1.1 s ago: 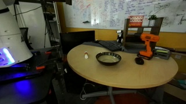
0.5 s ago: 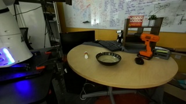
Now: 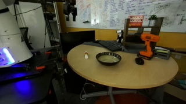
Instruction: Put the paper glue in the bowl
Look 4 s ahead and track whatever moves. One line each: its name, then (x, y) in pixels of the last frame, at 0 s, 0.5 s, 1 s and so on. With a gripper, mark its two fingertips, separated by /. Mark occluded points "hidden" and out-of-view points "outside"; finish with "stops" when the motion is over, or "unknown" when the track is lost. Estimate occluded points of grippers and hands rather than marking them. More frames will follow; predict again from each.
white glue stick: (86, 55) (86, 55) (86, 55) (87, 54) (90, 50) (93, 47) (97, 47) (101, 49) (104, 49)
gripper: (69, 21)/(74, 21) (75, 37)/(82, 35) (82, 47)/(90, 46) (84, 54)/(92, 53) (85, 56)/(90, 56) (90, 52)/(93, 52) (96, 47)/(99, 46) (99, 52)/(104, 51) (103, 50)/(107, 50)

